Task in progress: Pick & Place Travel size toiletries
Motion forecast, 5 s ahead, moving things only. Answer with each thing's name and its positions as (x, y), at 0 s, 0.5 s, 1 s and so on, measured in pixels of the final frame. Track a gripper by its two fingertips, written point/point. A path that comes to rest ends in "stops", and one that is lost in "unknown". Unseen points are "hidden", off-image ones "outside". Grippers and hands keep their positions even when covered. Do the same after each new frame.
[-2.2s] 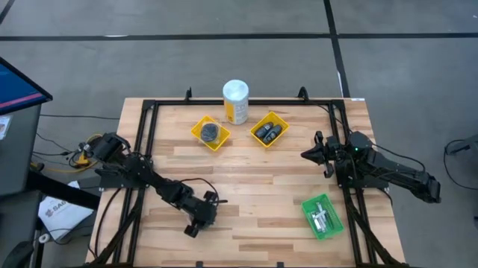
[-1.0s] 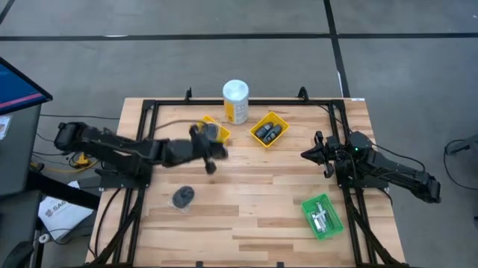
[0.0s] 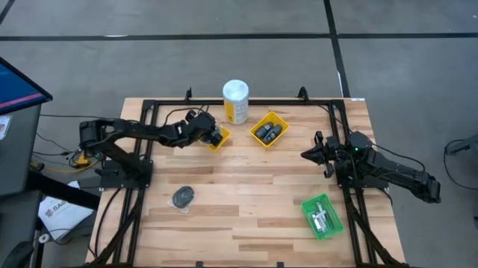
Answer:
robot's left gripper: (216, 122)/(216, 122) (212, 120)/(216, 124) (213, 116)/(217, 119) (217, 103)/(217, 103) (214, 99)/(214, 99) (218, 106)/(218, 106) (218, 104)/(218, 104) (214, 120)/(214, 120) (220, 119)/(220, 119) (218, 112)/(218, 112) (216, 127)/(216, 127)

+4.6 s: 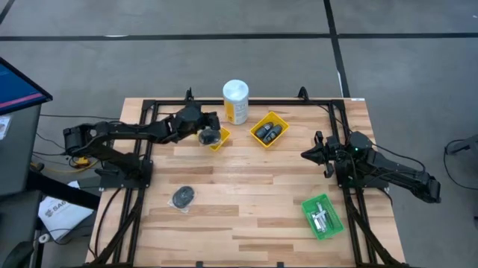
black oval item in clear wrapper: (183, 197) (183, 197) (183, 197) (183, 197) (183, 197) (183, 197) (182, 197) (182, 198) (190, 194) (201, 176) (207, 146)
robot's left gripper: (217, 113)/(217, 113) (215, 128)/(215, 128) (213, 135)/(213, 135) (216, 146)/(216, 146) (205, 185)/(201, 195) (202, 186)/(201, 199) (192, 185)/(194, 196) (191, 187)/(192, 193) (195, 187)/(195, 187) (207, 157)/(207, 157) (198, 125)/(198, 125)

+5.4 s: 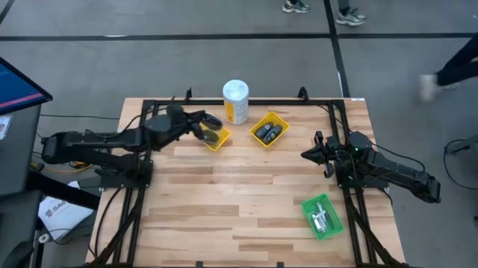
robot's left gripper: (205, 111)/(205, 111) (211, 115)/(211, 115) (210, 114)/(215, 117) (211, 112)/(214, 116) (196, 105)/(196, 108) (203, 112)/(203, 112) (157, 106)/(157, 106) (159, 129)/(159, 129) (180, 147)/(180, 147) (186, 152)/(186, 152) (188, 155)/(188, 155)

